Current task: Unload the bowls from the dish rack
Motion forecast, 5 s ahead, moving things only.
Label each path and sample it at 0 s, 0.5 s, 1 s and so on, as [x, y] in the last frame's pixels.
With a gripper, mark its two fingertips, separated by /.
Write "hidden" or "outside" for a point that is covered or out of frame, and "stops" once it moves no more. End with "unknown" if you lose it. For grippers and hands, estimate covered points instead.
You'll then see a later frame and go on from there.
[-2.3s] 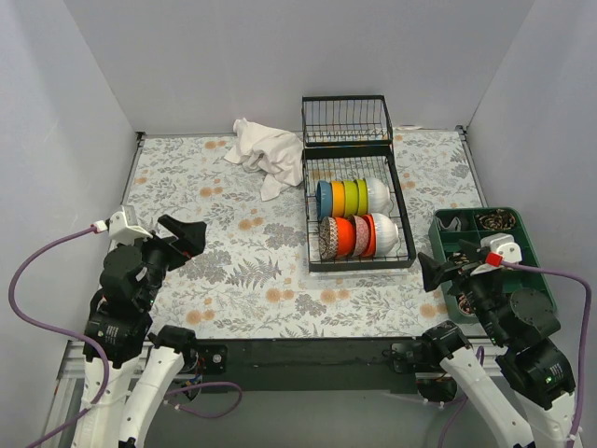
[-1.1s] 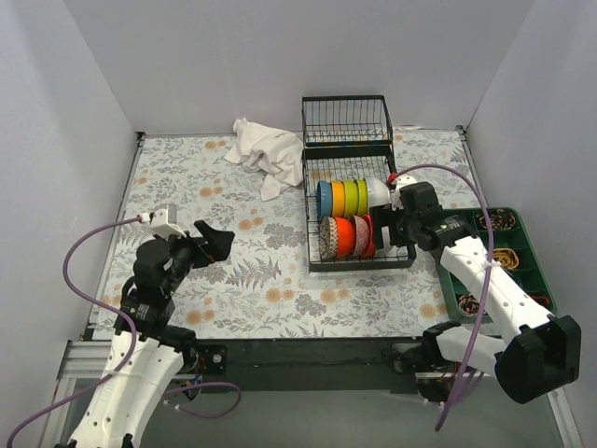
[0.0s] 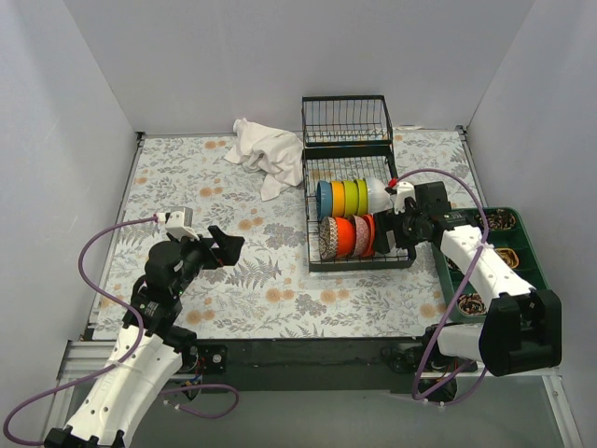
white bowl: [384, 234] [385, 234] [387, 233] [388, 233] [392, 230] [394, 215] [379, 203] [355, 202] [346, 207] [299, 204] [240, 203]
robot's left gripper: [214, 239]/[243, 237] [214, 238]/[243, 236] [215, 239]/[244, 238] [216, 239]/[244, 238] [216, 239]/[244, 238] [230, 244]/[257, 242] [260, 222]/[282, 218] [316, 212]/[336, 208] [336, 213]/[338, 213] [304, 207]/[306, 207] [218, 213]/[220, 212]
robot's right gripper: [373, 247]/[397, 239] [374, 247]/[398, 239] [372, 246]/[394, 238] [374, 244]/[397, 238] [380, 239]/[405, 235] [385, 226]/[412, 223] [369, 215]/[392, 210] [351, 218]/[366, 210] [347, 224]/[359, 217] [348, 228]/[365, 218] [359, 234]/[382, 226]

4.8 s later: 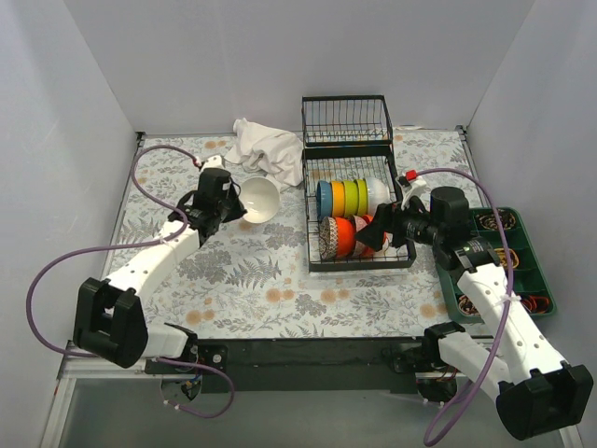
white bowl: [258, 200] [216, 202] [211, 200] [206, 198] stops
robot's left gripper: [241, 207]/[243, 206] [197, 214]/[199, 213] [191, 212]/[195, 209] [178, 211]/[204, 193] [192, 212]/[222, 199] [193, 231]/[224, 220] [192, 237]/[223, 225] [192, 238]/[223, 226] [192, 239]/[224, 226] [194, 238]/[225, 226] [200, 236]/[230, 224]
robot's right gripper: [355, 234]/[376, 225] [363, 235]/[388, 227] [365, 238]/[391, 229] [370, 228]/[399, 220] [375, 209]/[406, 205] [367, 207]/[396, 202] [365, 208]/[392, 202] [365, 207]/[388, 200] [364, 208]/[388, 201] [365, 208]/[387, 201] [372, 200]/[395, 193]

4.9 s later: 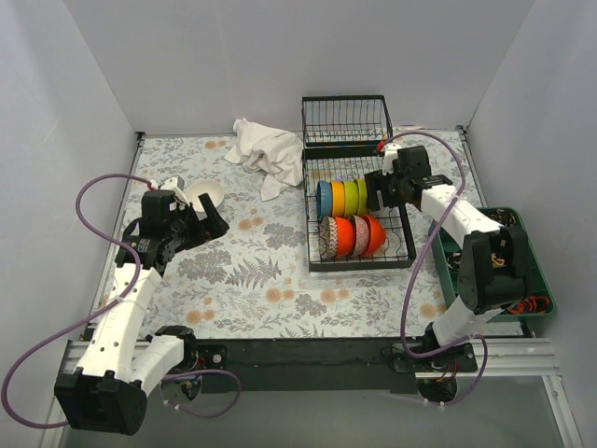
white bowl: [379, 192] [384, 183] [367, 163] [358, 160] [360, 160] [360, 160] [363, 161] [373, 161] [380, 156] [343, 205] [323, 231]
robot's left gripper: [198, 237]/[228, 225] [205, 235]/[234, 223] [208, 234]/[236, 221] [208, 234]/[236, 222] [208, 237]/[236, 224] [208, 243]/[236, 229] [208, 244]/[236, 230] [208, 243]/[236, 229] [213, 239]/[240, 225] [237, 218]/[265, 207] [276, 222]/[306, 220]
robot's right gripper: [368, 204]/[391, 197] [375, 196]/[399, 190] [384, 194]/[389, 192] [378, 187]/[399, 185] [372, 163]/[392, 170] [369, 161]/[383, 170] [379, 173]/[380, 173] [392, 173]/[393, 173] [400, 165]/[401, 166] [365, 198]/[366, 198] [344, 226]/[346, 226]

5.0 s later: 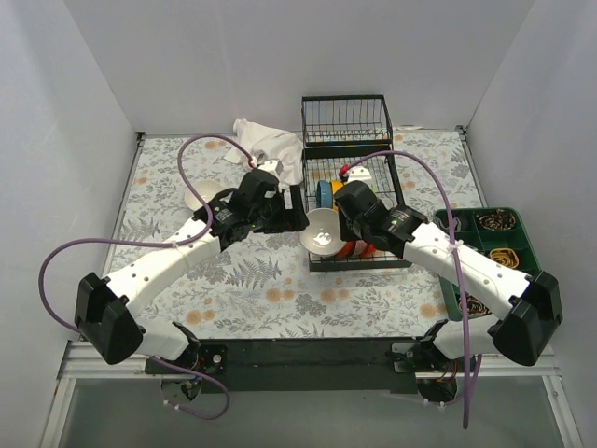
white bowl: [323, 231] [319, 236] [306, 228] [257, 196] [216, 188] [206, 189] [205, 193] [205, 194] [205, 196] stops
robot's left gripper: [279, 224]/[307, 222] [297, 234]/[299, 235] [287, 232]/[290, 232] [230, 200]/[232, 200] [191, 195]/[193, 193] [186, 200]/[188, 199] [184, 202]/[192, 197] [184, 201]/[187, 198] [187, 207]/[188, 205] [185, 209]/[187, 208] [183, 210]/[184, 208]
robot's right gripper: [343, 227]/[345, 227] [340, 230]/[342, 230] [330, 225]/[356, 222] [333, 226]/[367, 221] [336, 233]/[369, 226] [338, 237]/[371, 230] stops

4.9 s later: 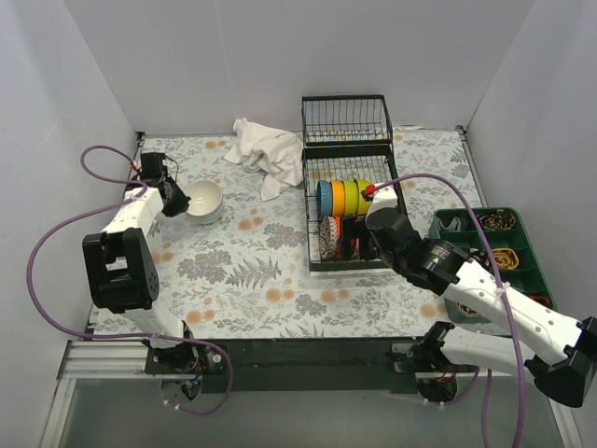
red-orange bowl: hidden hidden [373, 235] [373, 235] [373, 235] [373, 235] [373, 235] [376, 234] [389, 219] [374, 207] [349, 211]
robot's left gripper: [183, 210]/[185, 209] [179, 211]/[186, 206] [173, 206]/[198, 189] [204, 219]/[233, 210] [211, 226]/[239, 219] [216, 228]/[244, 220] [224, 227]/[249, 218] [236, 230]/[260, 221] [248, 230]/[272, 223] [277, 228]/[302, 222] [314, 220]/[336, 216]
robot's right gripper: [338, 242]/[371, 234] [338, 242]/[370, 235] [350, 234]/[383, 229] [367, 222]/[397, 223] [369, 230]/[393, 234] [367, 236]/[387, 238] [366, 236]/[382, 237] [369, 234]/[387, 235] [382, 219]/[403, 220] [372, 210]/[390, 210] [354, 214]/[364, 212]

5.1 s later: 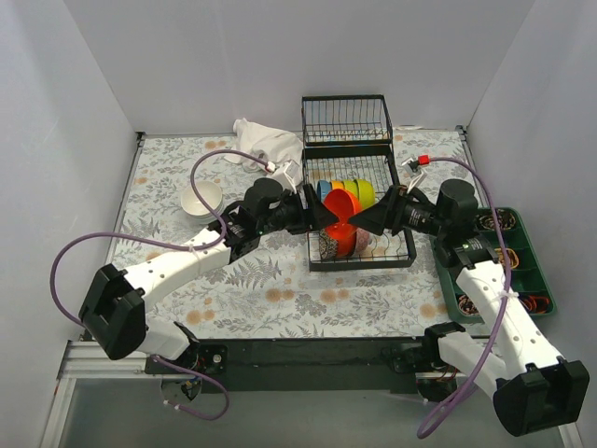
red-orange bowl: [342, 213] [340, 213] [293, 221] [248, 230] [244, 232] stops
pink patterned bowl: [360, 236] [360, 236] [360, 236] [360, 236] [360, 236] [360, 236] [360, 236] [360, 236] [360, 236] [363, 235] [373, 227]
robot's left gripper: [321, 221]/[337, 218] [326, 216]/[328, 215] [263, 217]/[265, 216] [227, 242]/[230, 241] [222, 245]/[236, 238] [213, 238]/[242, 225] [219, 229]/[247, 219] [223, 230]/[251, 221] [224, 230]/[252, 220] [229, 227]/[256, 218] [252, 227]/[278, 220]
robot's right gripper: [349, 217]/[359, 215] [346, 219]/[355, 217] [348, 223]/[367, 220] [354, 226]/[376, 223] [358, 230]/[381, 226] [359, 231]/[384, 229] [352, 233]/[377, 233] [348, 240]/[372, 238] [350, 241]/[370, 237] [353, 241]/[370, 237] [363, 235]/[384, 231]

